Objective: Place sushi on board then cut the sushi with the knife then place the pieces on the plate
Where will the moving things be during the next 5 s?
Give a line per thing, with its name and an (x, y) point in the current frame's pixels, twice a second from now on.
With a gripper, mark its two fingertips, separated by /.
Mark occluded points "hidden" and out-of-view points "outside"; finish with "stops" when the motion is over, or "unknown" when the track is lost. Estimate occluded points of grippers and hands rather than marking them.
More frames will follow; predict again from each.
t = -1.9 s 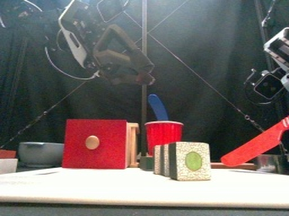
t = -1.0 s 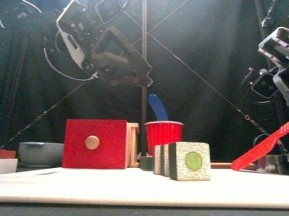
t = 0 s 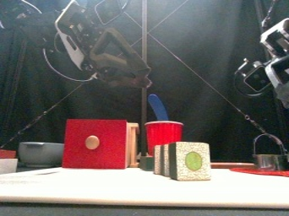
sushi piece with red centre: (152, 163) (152, 163) (152, 163) (152, 163) (152, 163) (152, 163) (153, 163) (179, 147) (206, 130) hidden hidden
robot's left gripper: (150, 83)/(148, 66) (154, 80)/(153, 64) (151, 64)/(152, 46) (137, 68)/(137, 51) (127, 71)/(126, 54) (124, 76)/(123, 59) (124, 76)/(123, 60) stops
robot's right gripper: (278, 96)/outside (223, 80)/(221, 101) (187, 99)/(181, 111) (166, 118)/(159, 125) (157, 135)/(151, 139) (155, 146)/(149, 149) (156, 152)/(150, 154) (178, 121)/(171, 129) (204, 126)/(202, 129) (195, 144)/(201, 143) (194, 154)/(203, 153)

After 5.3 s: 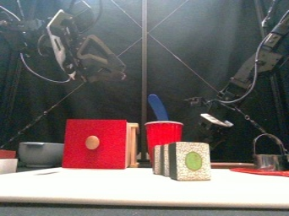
sushi piece with green centre: (168, 160) (168, 160) (168, 160) (168, 160) (168, 160) (168, 160) (169, 158) (170, 155) (185, 146) (212, 139) (215, 154)
robot's left gripper: (124, 77)/(124, 62) (125, 76)/(125, 61) (129, 79)/(130, 65) (131, 75)/(132, 61) (131, 76)/(132, 61) (130, 78)/(130, 64) (129, 80)/(129, 67) (128, 81)/(128, 68) (127, 82)/(128, 69) stops
robot's right gripper: (193, 149)/(204, 148) (202, 103)/(198, 113) (177, 103)/(169, 116) (171, 123)/(166, 131) (172, 127)/(168, 135) (171, 130)/(166, 138) (170, 138)/(166, 145) (167, 140)/(164, 146) (185, 126)/(183, 130) (210, 126)/(217, 128) (212, 148)/(221, 148)

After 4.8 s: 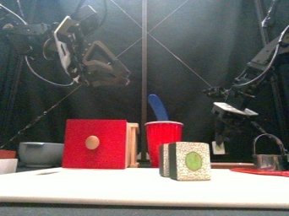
sushi piece with green centre: (218, 147) (211, 158) (208, 159) stops
sushi piece with red centre: (177, 160) (177, 160) (177, 160) (177, 160) (177, 160) (176, 160) (181, 156) (195, 145) (215, 145) (221, 156) (220, 159)
robot's left gripper: (127, 82)/(128, 69) (125, 86)/(126, 74) (125, 86)/(126, 74) (127, 85)/(128, 72) (127, 85)/(128, 72) (127, 85)/(128, 73) (127, 85)/(128, 73) (127, 86)/(128, 73) (126, 86)/(128, 73) (124, 89)/(126, 77) (124, 89)/(126, 77)
robot's right gripper: (215, 141)/(223, 141) (202, 150)/(213, 149) (199, 138)/(211, 138) (204, 115)/(201, 124) (181, 118)/(177, 129) (176, 127)/(170, 138) (177, 137)/(173, 144) (196, 127)/(196, 131) (211, 131)/(217, 132) (215, 151)/(223, 150) (198, 127)/(207, 130)

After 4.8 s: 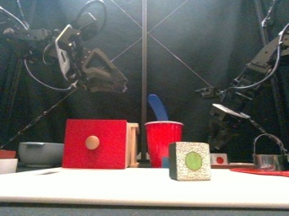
sushi piece with green centre: (190, 161) (190, 161) (190, 161) (190, 161) (192, 151) (208, 135) (222, 139) (225, 148) (226, 157) stops
robot's left gripper: (124, 89)/(126, 77) (124, 89)/(126, 77) (128, 86)/(129, 74) (128, 86)/(129, 74) (128, 86)/(129, 73) (128, 86)/(129, 73) (126, 88)/(128, 75) (126, 88)/(128, 75) (126, 87)/(128, 75) (128, 85)/(130, 72) (137, 45)/(137, 26)
robot's right gripper: (207, 144)/(217, 144) (206, 110)/(204, 120) (202, 107)/(192, 122) (188, 127)/(179, 139) (182, 137)/(179, 142) (205, 125)/(212, 126) (221, 132)/(229, 132) (220, 143)/(228, 143) (214, 139)/(228, 141) (195, 73)/(202, 89) (236, 16)/(215, 43)

